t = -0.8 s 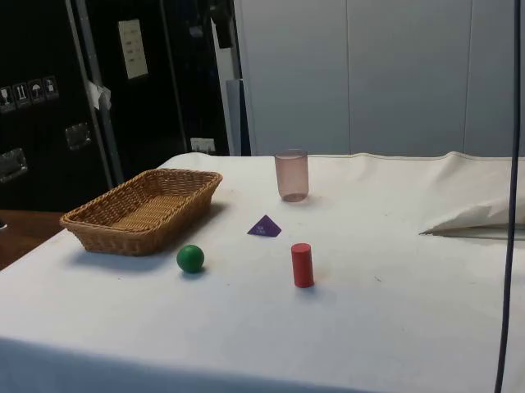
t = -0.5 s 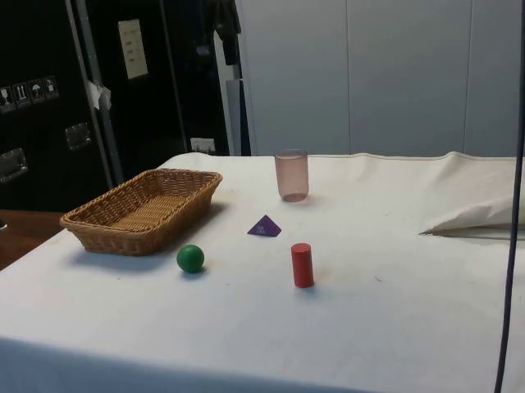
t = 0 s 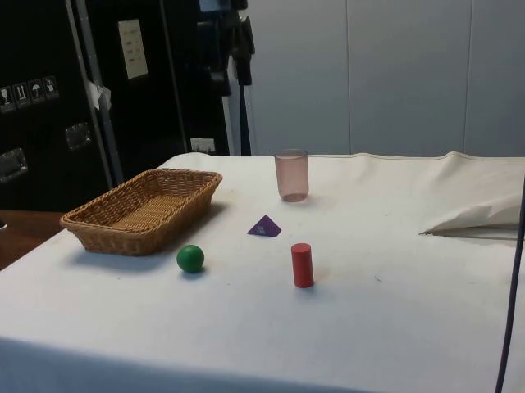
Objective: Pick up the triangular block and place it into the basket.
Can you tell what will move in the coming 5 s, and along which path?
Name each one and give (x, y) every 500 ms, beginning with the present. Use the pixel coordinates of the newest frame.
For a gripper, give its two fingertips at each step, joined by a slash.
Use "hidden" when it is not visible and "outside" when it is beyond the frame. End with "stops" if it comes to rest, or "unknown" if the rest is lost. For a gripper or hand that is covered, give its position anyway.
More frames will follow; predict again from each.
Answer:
purple triangular block: (265, 228) (265, 228) (265, 228) (265, 228) (265, 228) (265, 228) (265, 228) (265, 228) (265, 228) (263, 228) (258, 217)
black robot gripper: (221, 95)/(245, 84) (232, 114)/(253, 99) (233, 139)/(256, 121) (238, 164)/(260, 144) (246, 183)/(266, 162) (252, 196)/(271, 174) (251, 210)/(270, 186) (251, 220)/(271, 196) (251, 230)/(271, 206) (258, 230)/(266, 222) (253, 219)/(261, 211)

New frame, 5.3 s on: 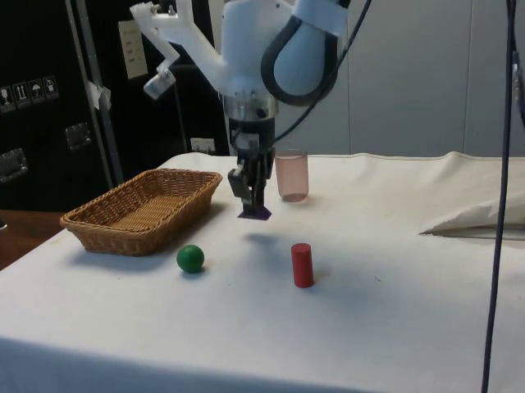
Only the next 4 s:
purple triangular block: (255, 210) (242, 183) (218, 152) (193, 153) (168, 155) (153, 176) (157, 199) (160, 210) (161, 210)
black robot gripper: (250, 213)/(258, 205) (236, 185)/(244, 178) (212, 155)/(221, 148) (187, 156)/(197, 149) (161, 157)/(172, 150) (147, 179)/(157, 171) (152, 203)/(162, 194) (153, 215)/(167, 203) (146, 210)/(172, 189)

